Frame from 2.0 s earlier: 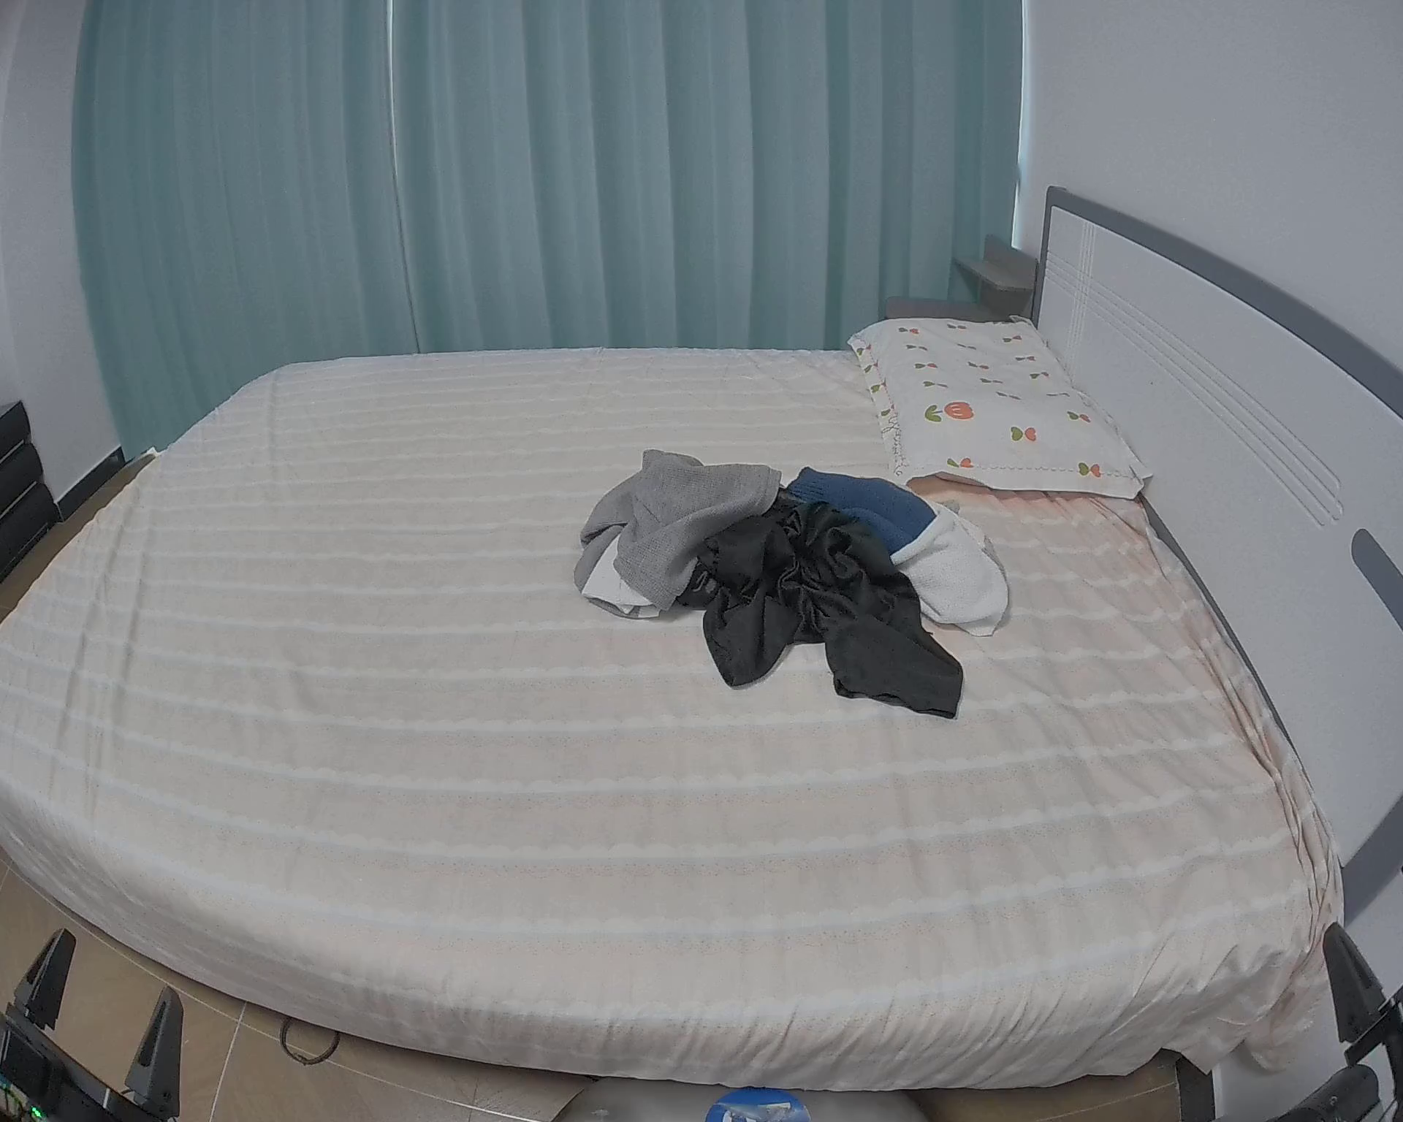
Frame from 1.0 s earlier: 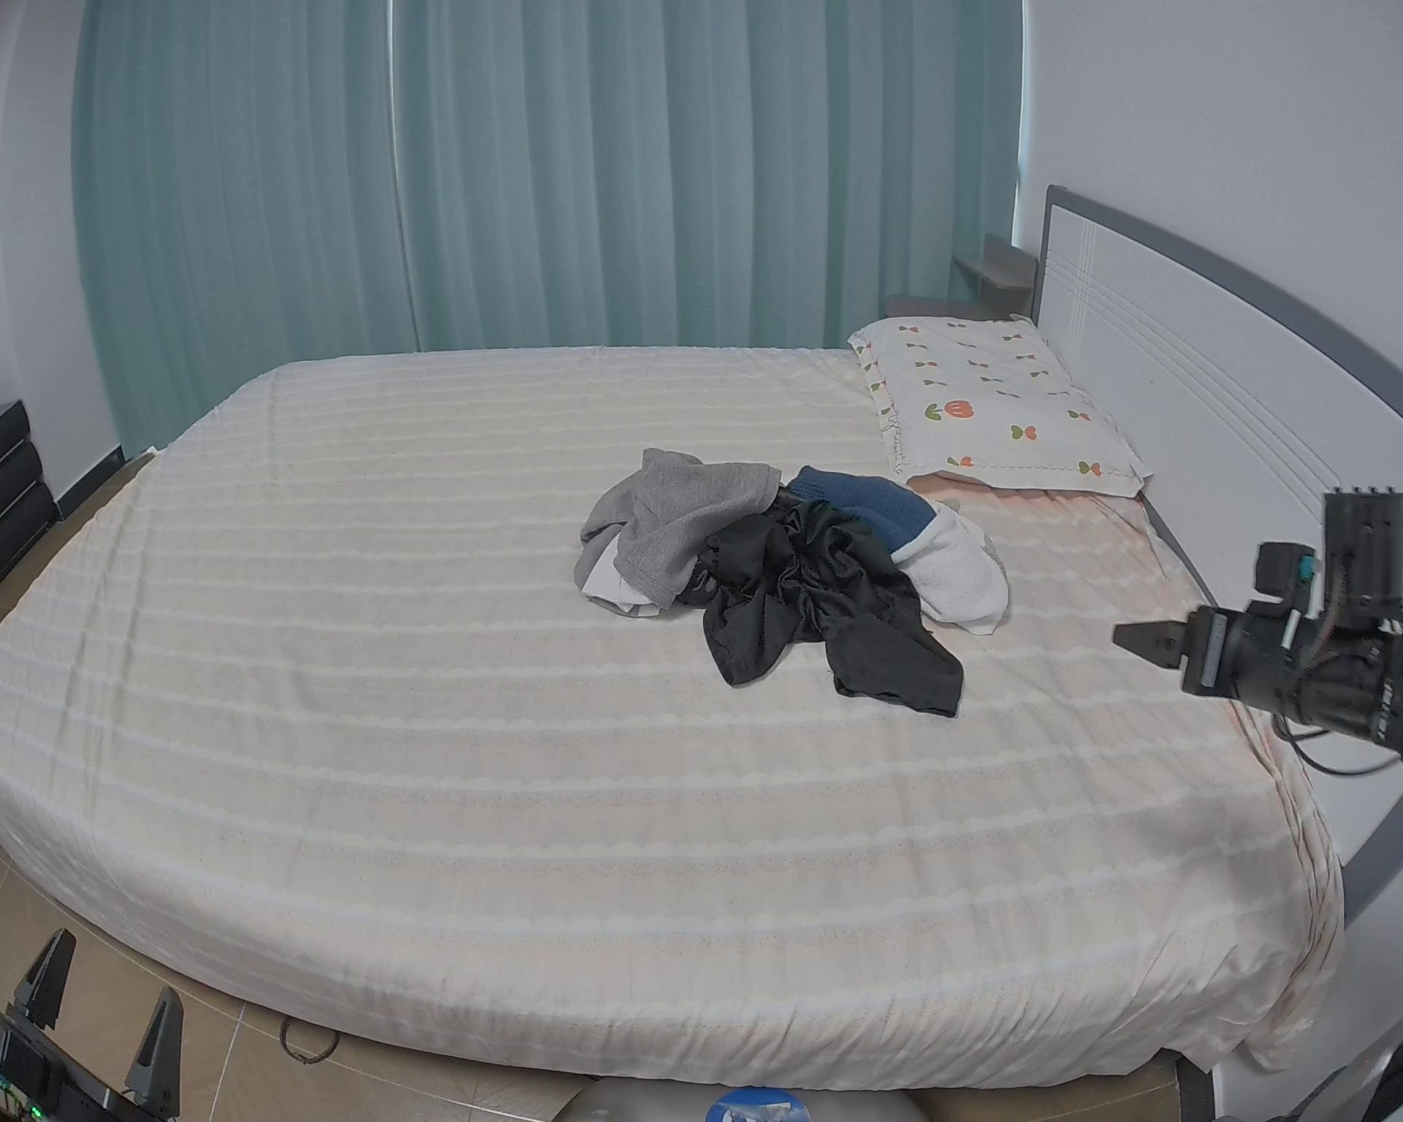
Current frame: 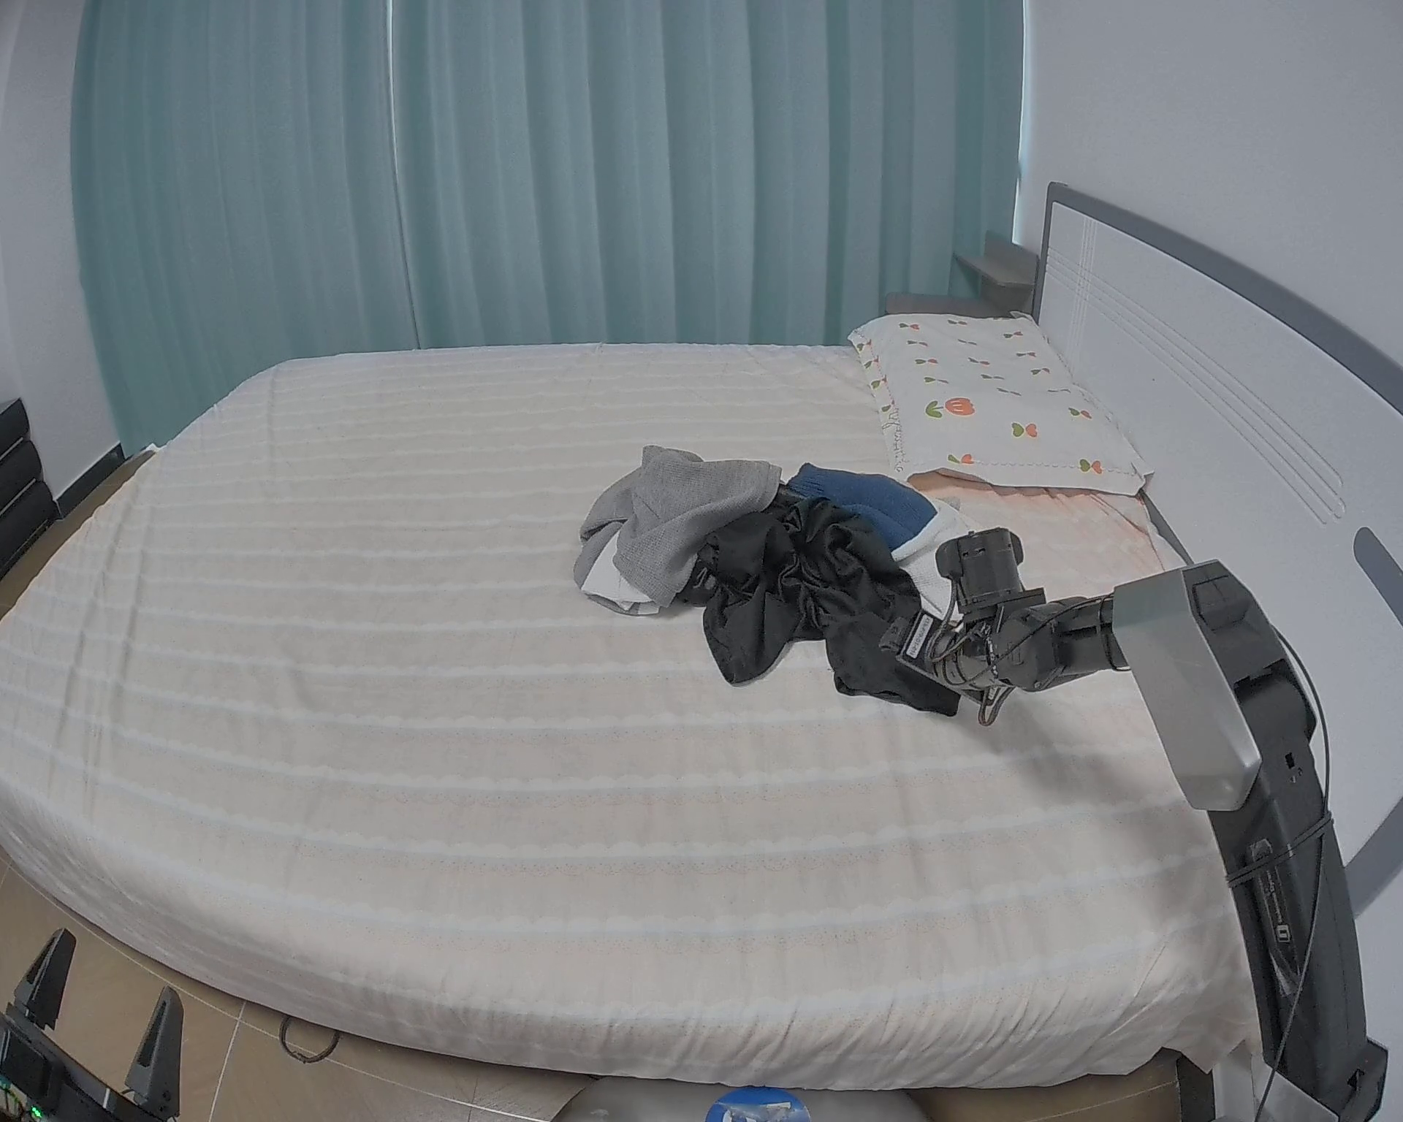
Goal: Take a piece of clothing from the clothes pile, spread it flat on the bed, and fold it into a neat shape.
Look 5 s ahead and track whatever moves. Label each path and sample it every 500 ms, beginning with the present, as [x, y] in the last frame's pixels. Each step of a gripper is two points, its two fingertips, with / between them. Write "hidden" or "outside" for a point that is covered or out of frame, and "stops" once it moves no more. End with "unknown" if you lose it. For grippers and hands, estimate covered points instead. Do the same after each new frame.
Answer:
black T-shirt: [820, 600] [820, 600] [820, 598] [824, 607] [845, 630] [868, 643] [890, 652] [912, 651] [934, 636] [936, 620] [929, 592]
robot's left gripper: [72, 935]/[172, 992] [72, 935]/[172, 992] [72, 935]/[172, 992] [72, 935]/[172, 992] [72, 935]/[172, 992] [73, 934]/[174, 994] [31, 896]/[122, 955] [83, 773]/[177, 832] [316, 755]/[427, 789] [563, 756]/[677, 772] [653, 767]/[757, 782]
robot's right gripper: [890, 636]/[962, 676] [891, 667]/[945, 695] [919, 675]/[924, 678] [933, 712]/[939, 716] [1001, 668]/[1006, 672] [1041, 601]/[1045, 606] [1060, 530]/[1064, 535] [1053, 505]/[1056, 510] [1067, 438]/[1070, 445] [1045, 355]/[1048, 362] [1030, 299]/[1034, 308]

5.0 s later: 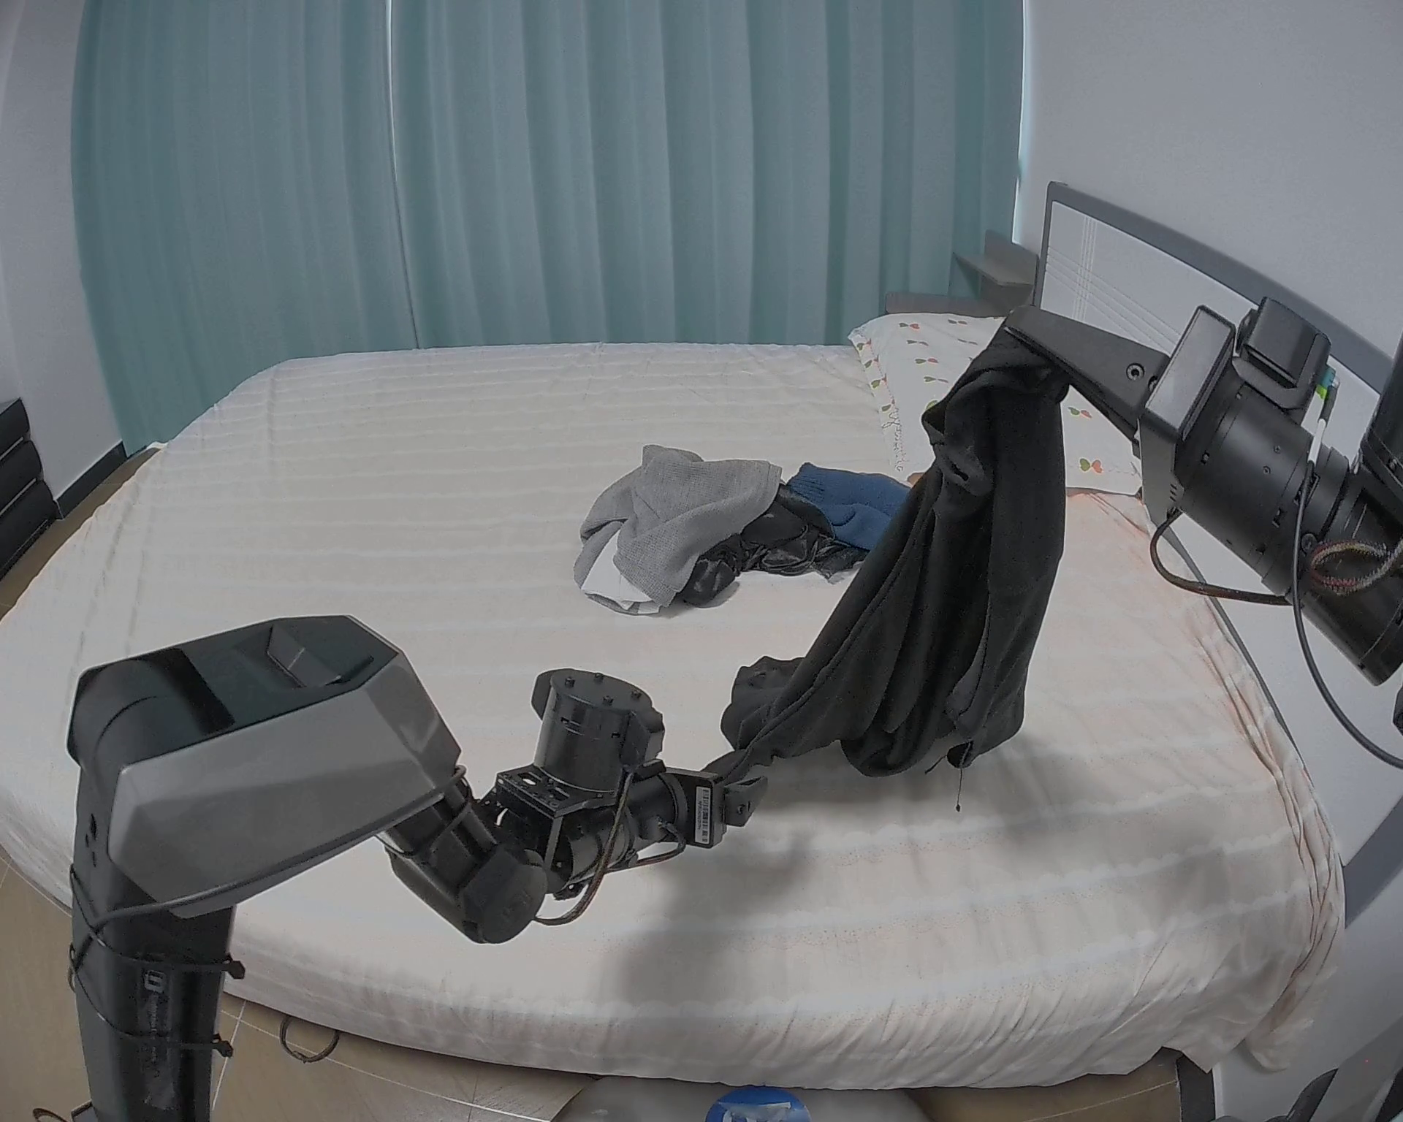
black T-shirt: [929, 592] [918, 627] [906, 661] [859, 676] [831, 720] [820, 731] [816, 722] [821, 714] [831, 709] [834, 702] [836, 695]
robot's left gripper: [653, 767]/[757, 782] [685, 755]/[736, 756] [658, 669]/[665, 667] [540, 510]/[547, 506] [535, 657]/[541, 654] [525, 736]/[530, 733] [513, 745]/[518, 742] [491, 713]/[496, 709] [472, 686]/[476, 682] [468, 672]/[473, 668] [456, 653]/[460, 649]
robot's right gripper: [1030, 299]/[1034, 308] [1037, 302]/[1040, 310] [1027, 373]/[1031, 380] [1066, 285]/[1070, 293] [1028, 508]/[1032, 514] [1025, 576]/[1029, 582] [1033, 575]/[1036, 581] [1047, 567]/[1050, 573] [1050, 564]/[1054, 570] [1072, 502]/[1075, 508] [1057, 506]/[1061, 512]

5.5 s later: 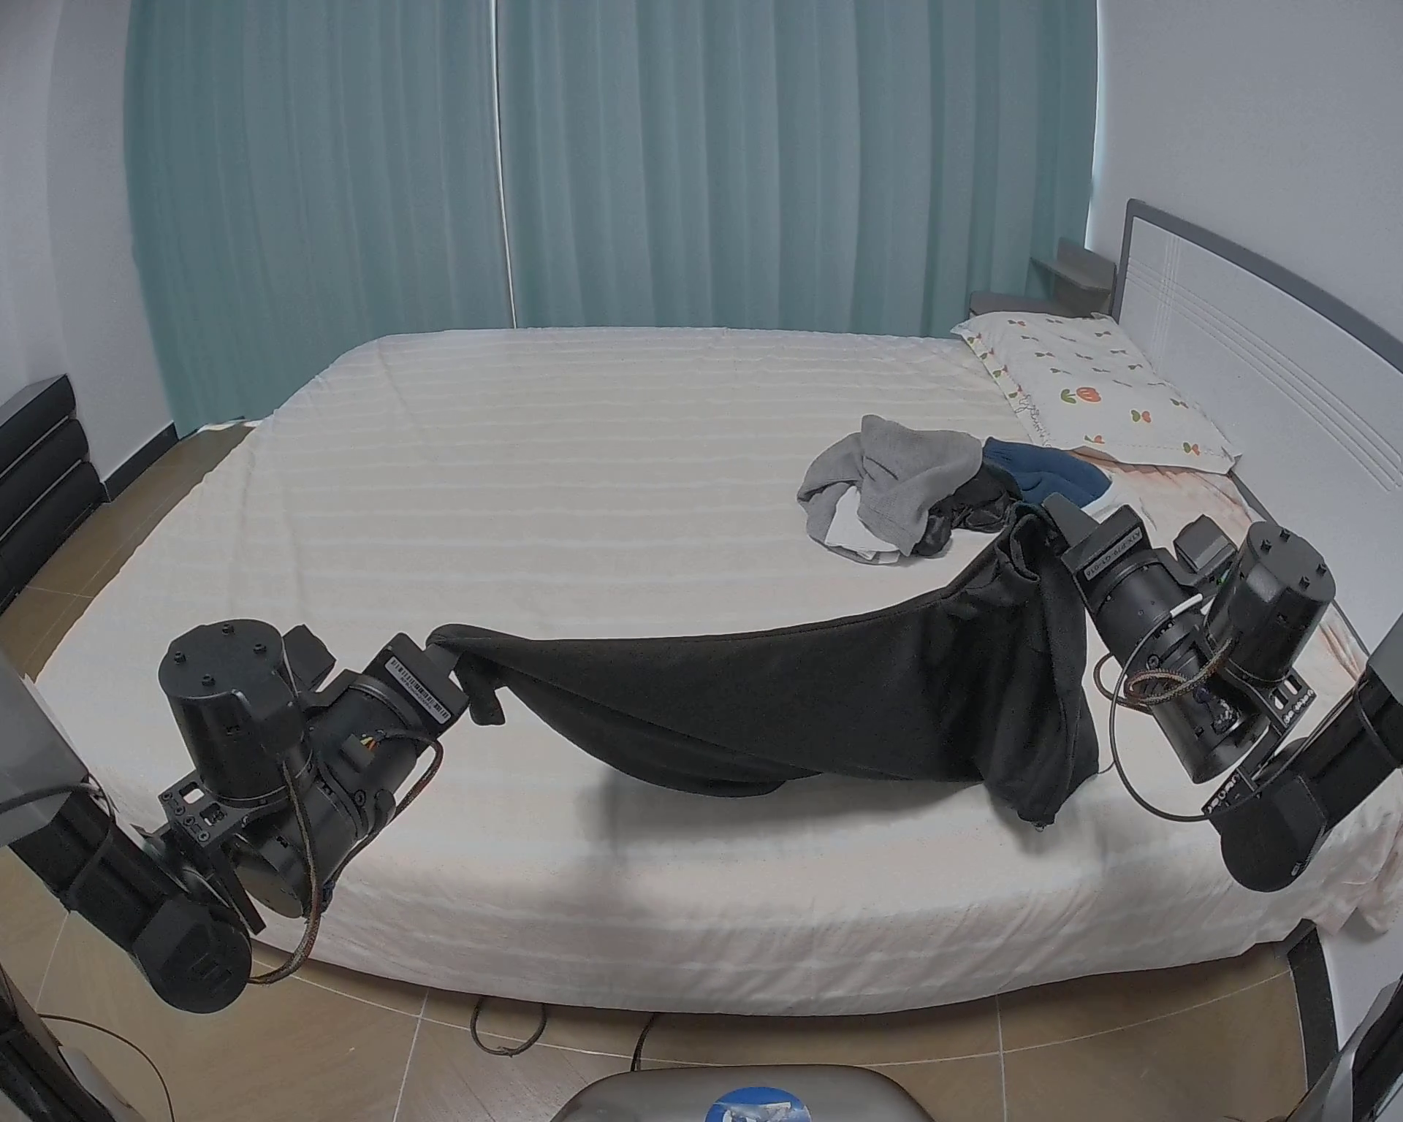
black T-shirt: [837, 688] [837, 693] [841, 702] [850, 695] [855, 639] [855, 537] [833, 605] [804, 684] [798, 749] [792, 801] [787, 799]
robot's left gripper: [451, 646]/[455, 642] [446, 639]/[450, 635] [448, 645]/[452, 641] [457, 644]/[462, 640] [429, 634]/[434, 630] [404, 476]/[410, 470] [458, 443]/[463, 438] [524, 487]/[529, 482] [565, 534]/[570, 530] [528, 630]/[598, 576] [472, 620]/[537, 557]
robot's right gripper: [1059, 493]/[1062, 499] [1057, 489]/[1060, 496] [1060, 490]/[1063, 497] [1066, 476]/[1070, 482] [1165, 426]/[1168, 433] [1266, 111]/[1269, 121] [1130, 188]/[1135, 196] [1016, 272]/[1021, 277] [964, 437]/[969, 441] [921, 526]/[986, 571] [972, 572]/[1036, 617]

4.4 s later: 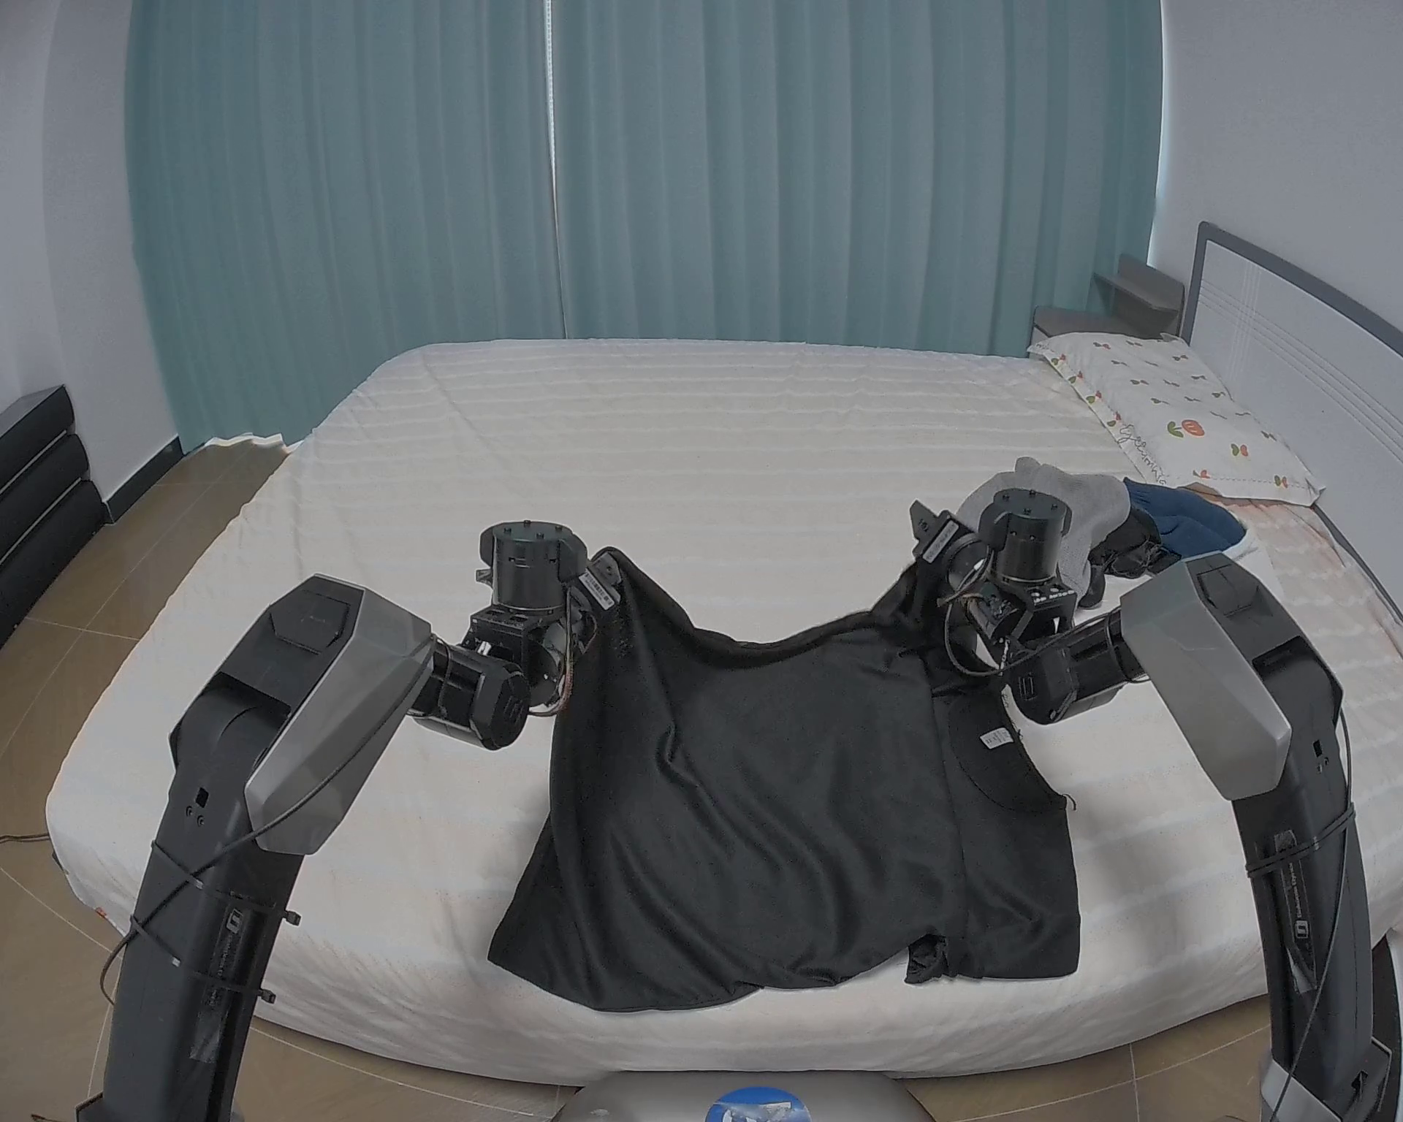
black T-shirt: [794, 802] [787, 798] [785, 804] [785, 804] [783, 793] [780, 773] [777, 753] [776, 749] [776, 749] [767, 743] [764, 737]
robot's left gripper: [539, 616]/[604, 565] [475, 644]/[545, 587] [465, 621]/[523, 554] [460, 716]/[525, 650] [444, 793]/[509, 723] [465, 851]/[530, 777] [486, 887]/[556, 820] [487, 875]/[559, 813] [517, 865]/[520, 861] [458, 863]/[463, 860] [402, 824]/[407, 821]
robot's right gripper: [923, 503]/[979, 543] [966, 558]/[1031, 604] [992, 616]/[1054, 663] [1001, 652]/[1061, 703] [1022, 703]/[1071, 767] [1028, 728]/[1068, 799] [1025, 736]/[1066, 806] [1023, 737]/[1065, 806] [1022, 742]/[1065, 810] [1025, 753]/[1074, 816] [1015, 763]/[1069, 817]

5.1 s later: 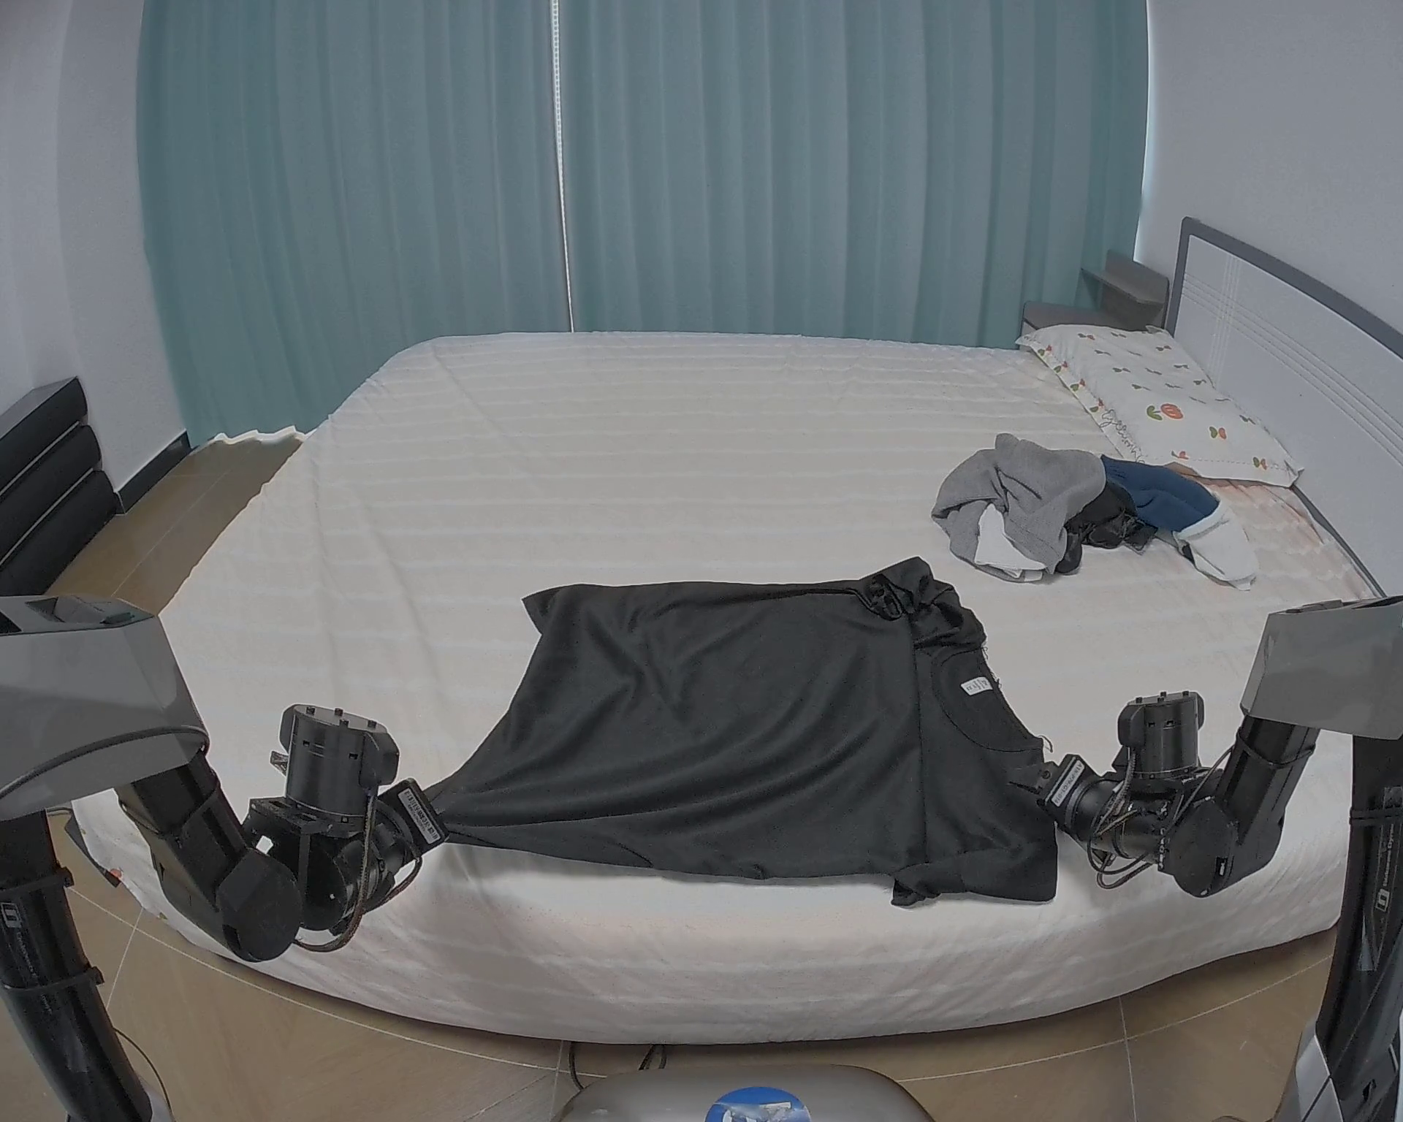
black T-shirt: [763, 736] [758, 728] [756, 719] [754, 719] [754, 719] [755, 720] [758, 725] [772, 752] [780, 763] [780, 768] [781, 791]
robot's left gripper: [402, 821]/[407, 818] [398, 800]/[403, 797] [402, 803]/[407, 800] [403, 807]/[408, 804] [403, 809]/[408, 806] [403, 813]/[408, 810] [403, 824]/[408, 822] [407, 885]/[412, 884] [416, 915]/[422, 914] [395, 903]/[486, 864] [412, 868]/[492, 810]
robot's right gripper: [1018, 770]/[1061, 812] [1024, 722]/[1027, 725] [1003, 672]/[1006, 675] [980, 659]/[1026, 707] [1011, 693]/[1062, 750] [969, 749]/[1027, 797] [1026, 802]/[1030, 805] [1103, 839]/[1106, 841] [1114, 862]/[1118, 864] [1069, 792]/[1125, 849] [1056, 713]/[1084, 794]

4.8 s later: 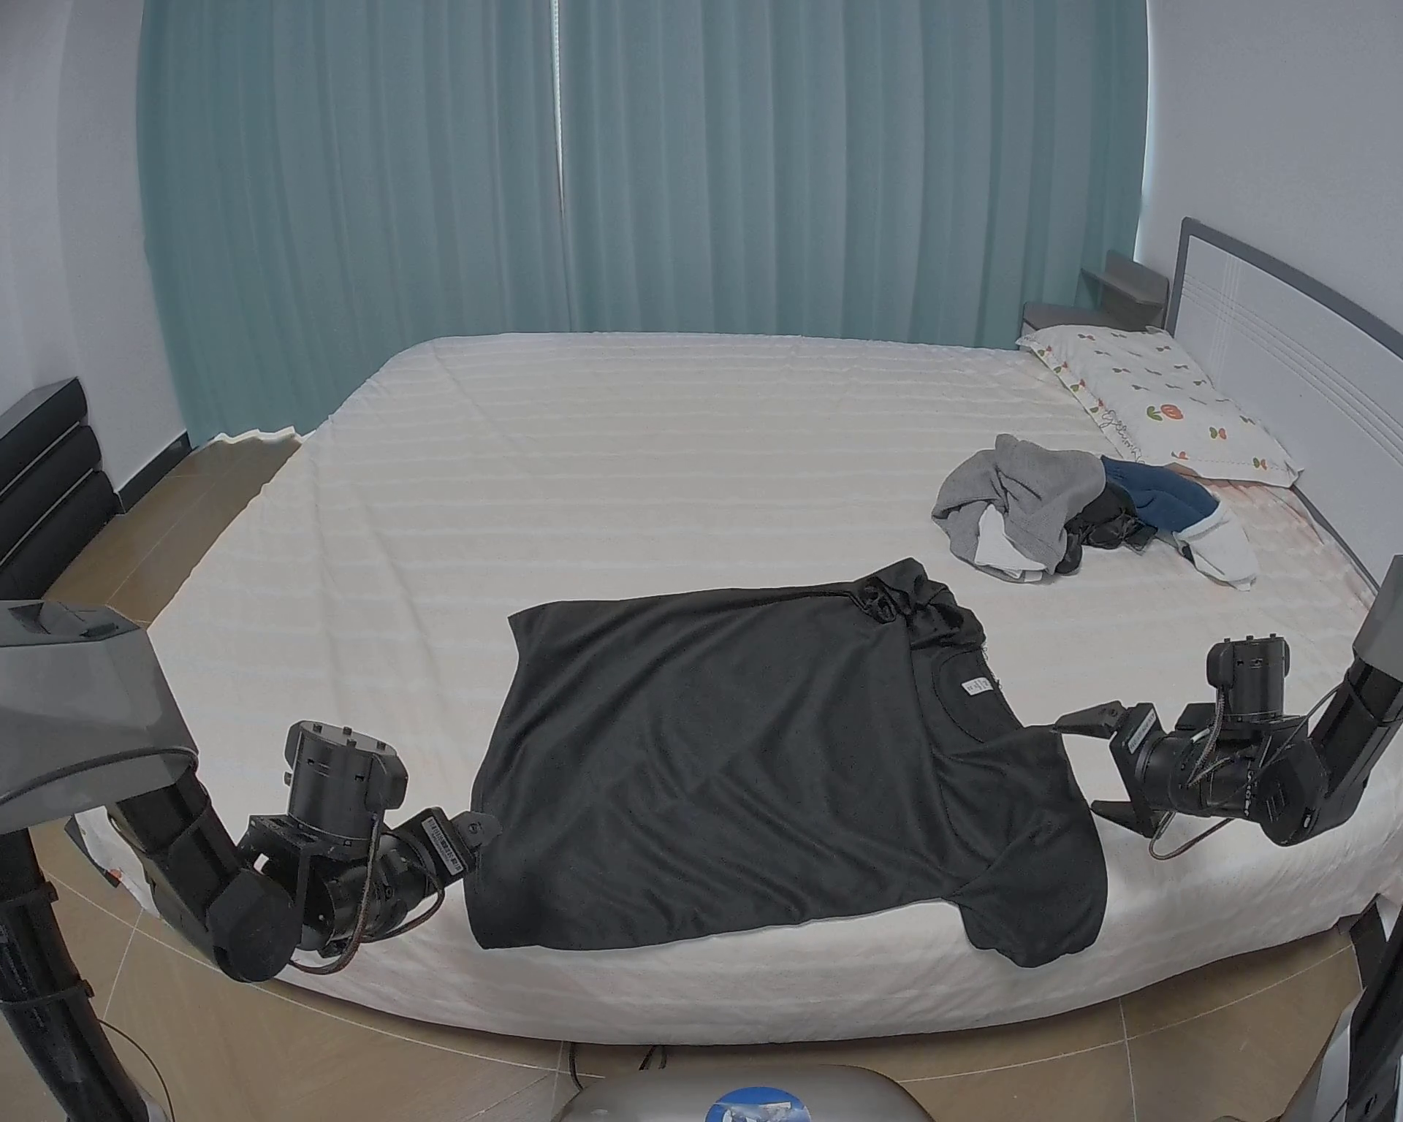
black T-shirt: [780, 769] [783, 824] [785, 861] [785, 861] [785, 861] [785, 861] [783, 859] [774, 837] stops
robot's left gripper: [407, 877]/[492, 827] [422, 858]/[497, 794] [418, 784]/[482, 709] [461, 698]/[519, 629] [476, 696]/[530, 633] [482, 706]/[536, 647] [495, 657]/[498, 654] [465, 604]/[468, 601] [451, 625]/[475, 597] [427, 657]/[474, 590] [421, 695]/[471, 625]
robot's right gripper: [1062, 715]/[1097, 794] [1048, 728]/[1076, 809] [1048, 729]/[1074, 810] [1051, 728]/[1075, 809] [1045, 736]/[1070, 816] [1045, 736]/[1069, 816] [1045, 735]/[1069, 815] [1043, 736]/[1069, 816] [1044, 735]/[1069, 815] [1055, 706]/[1075, 789] [1047, 673]/[1082, 754]

